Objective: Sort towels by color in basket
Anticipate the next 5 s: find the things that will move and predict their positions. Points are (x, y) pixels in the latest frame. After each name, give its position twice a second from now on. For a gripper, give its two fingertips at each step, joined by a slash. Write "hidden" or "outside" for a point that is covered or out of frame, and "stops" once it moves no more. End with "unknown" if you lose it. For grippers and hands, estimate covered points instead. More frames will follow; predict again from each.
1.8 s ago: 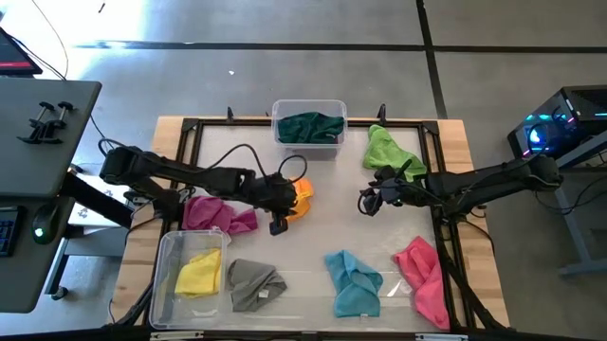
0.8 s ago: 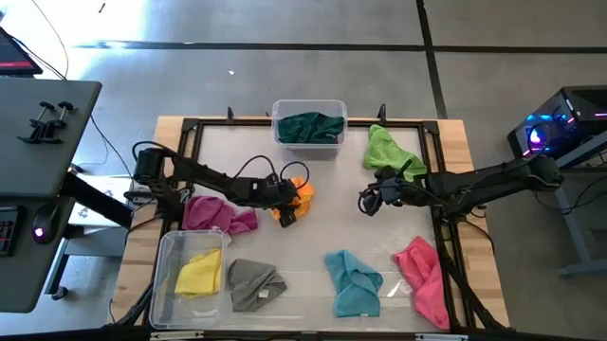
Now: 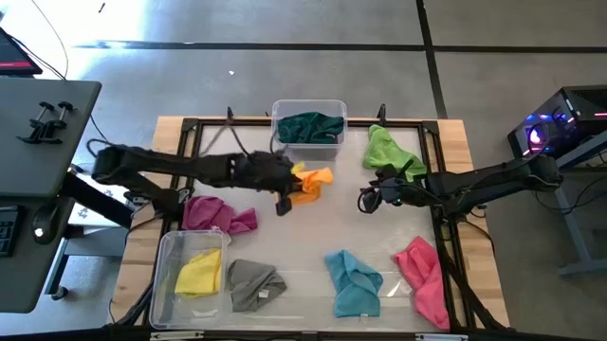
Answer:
orange towel: (304, 186) (245, 217) (207, 254) (198, 269) (197, 272) stops
light blue towel: (354, 284) (354, 284) (354, 284) (354, 284) (354, 284) (354, 284) (353, 281) (349, 263) (345, 245) (339, 228) (326, 211)
robot's left gripper: (306, 184)/(307, 185) (249, 212)/(249, 213) (201, 259)/(201, 260) (191, 254)/(199, 263) (221, 241)/(228, 253) (253, 187)/(260, 198) (273, 167)/(277, 178) (269, 179)/(272, 190) (272, 183)/(274, 195) (304, 169)/(303, 184) (307, 165)/(307, 186)
robot's right gripper: (360, 190)/(369, 184) (362, 186)/(370, 179) (362, 186)/(370, 178) (362, 187)/(370, 179) (361, 195)/(368, 188) (355, 202)/(362, 196) (355, 227)/(359, 220) (349, 270)/(352, 261) (351, 262)/(352, 261) (340, 208)/(341, 208) (313, 171)/(313, 171)

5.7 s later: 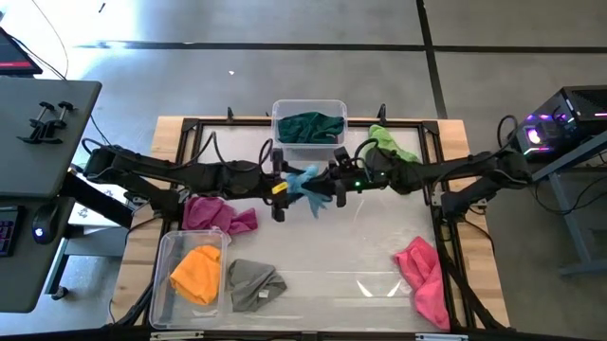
light blue towel: (308, 189) (273, 210) (238, 232) (203, 254) (201, 263) (200, 272) (198, 279) stops
magenta towel: (217, 216) (217, 216) (217, 216) (217, 216) (217, 216) (217, 216) (217, 216) (217, 216) (217, 216) (222, 217) (250, 204)
robot's left gripper: (309, 173)/(309, 190) (298, 191)/(298, 192) (270, 205)/(270, 206) (203, 245)/(203, 246) (190, 268)/(194, 275) (191, 260)/(199, 271) (222, 198)/(232, 205) (207, 197)/(219, 205) (211, 202)/(222, 209) (215, 206)/(220, 210) (249, 189)/(249, 189)
robot's right gripper: (302, 185)/(302, 185) (308, 166)/(308, 162) (321, 161)/(324, 156) (320, 160)/(324, 154) (320, 159)/(324, 154) (321, 165)/(325, 159) (321, 167)/(325, 161) (321, 170)/(325, 164) (322, 171)/(326, 165) (322, 172)/(326, 166) (341, 169)/(345, 163)

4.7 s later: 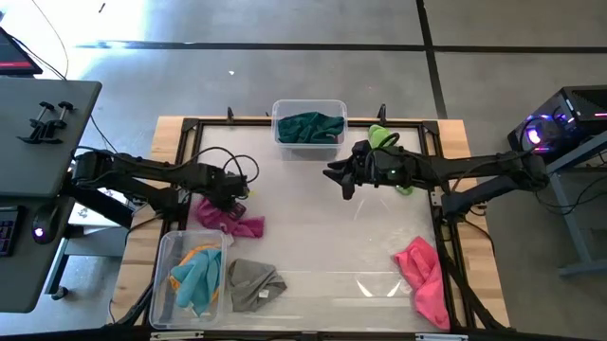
magenta towel: (226, 218) (266, 195) (294, 185) (305, 191) (315, 198) (322, 207) (323, 211) (325, 214) (326, 215) (327, 215) (326, 194)
robot's left gripper: (228, 204)/(228, 204) (267, 175)/(267, 175) (292, 160)/(292, 160) (313, 170)/(313, 170) (294, 155)/(295, 158) (283, 168)/(286, 177) (329, 187)/(332, 206) (325, 193)/(327, 216) (324, 207)/(325, 217) (317, 220)/(317, 221) (318, 193)/(318, 193)
robot's right gripper: (324, 172)/(328, 166) (348, 168)/(352, 163) (318, 177)/(322, 168) (289, 190)/(291, 173) (300, 199)/(301, 197) (310, 219)/(310, 219) (309, 211)/(309, 211) (310, 213)/(310, 213) (313, 216)/(311, 215) (335, 218)/(333, 216) (361, 193)/(364, 190)

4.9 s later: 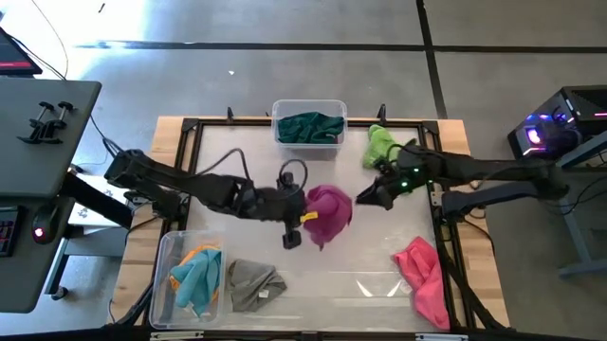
magenta towel: (327, 214) (322, 116) (310, 113) (312, 120) (313, 124) (315, 128) stops
robot's left gripper: (317, 208)/(317, 208) (311, 116)/(311, 116) (305, 110)/(305, 110) (307, 116)/(312, 123) (305, 117)/(309, 124) (298, 109)/(302, 114) (285, 92)/(289, 98) (279, 84)/(284, 90) (280, 77)/(285, 84) (284, 79)/(289, 86) (301, 107)/(303, 116)
robot's right gripper: (356, 202)/(357, 198) (363, 174)/(368, 171) (350, 174)/(355, 170) (344, 142)/(348, 141) (331, 132)/(338, 130) (314, 130)/(321, 128) (316, 130)/(323, 127) (327, 120)/(334, 116) (377, 160)/(383, 155) (391, 169)/(400, 168) (393, 177)/(393, 176)

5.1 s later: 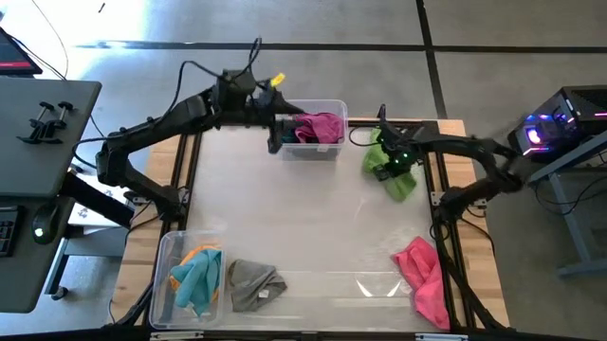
lime green towel: (389, 165) (361, 181) (343, 195) (338, 201) (334, 206) (296, 224) (223, 254) (195, 270) (194, 278) (195, 282) (194, 283)
robot's left gripper: (304, 113)/(305, 123) (322, 145)/(322, 153) (344, 179)/(343, 196) (349, 186)/(349, 205) (349, 194)/(349, 207) (314, 209)/(314, 210) (214, 260)/(214, 260) (202, 256)/(206, 262) (187, 263)/(195, 276) (203, 274)/(208, 282) (194, 275)/(198, 282)
robot's right gripper: (391, 177)/(392, 177) (365, 177)/(365, 177) (344, 192)/(344, 192) (344, 200)/(344, 199) (344, 200)/(344, 199) (363, 189)/(358, 182) (350, 177)/(349, 171) stops

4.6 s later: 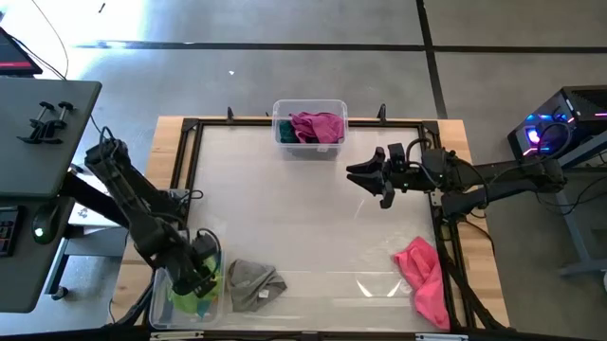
gray towel: (254, 284) (254, 284) (254, 284) (254, 284) (254, 284) (266, 274) (287, 248) (306, 215) (323, 178) (317, 130) (303, 110)
robot's left gripper: (203, 272)/(207, 279) (190, 277)/(194, 285) (210, 277)/(210, 283) (273, 267)/(269, 275) (272, 270)/(269, 284) (277, 261)/(277, 261) (310, 242)/(310, 243) (328, 204)/(328, 205) (336, 156)/(338, 159) (314, 103)/(318, 115) (275, 80)/(282, 91)
robot's right gripper: (348, 175)/(347, 169) (347, 176)/(346, 170) (346, 177)/(346, 172) (348, 196)/(349, 191) (354, 210)/(356, 205) (359, 217)/(361, 213) (343, 234)/(345, 228) (338, 228)/(333, 212) (331, 176)/(331, 163) (335, 124)/(335, 123) (321, 99)/(321, 98)

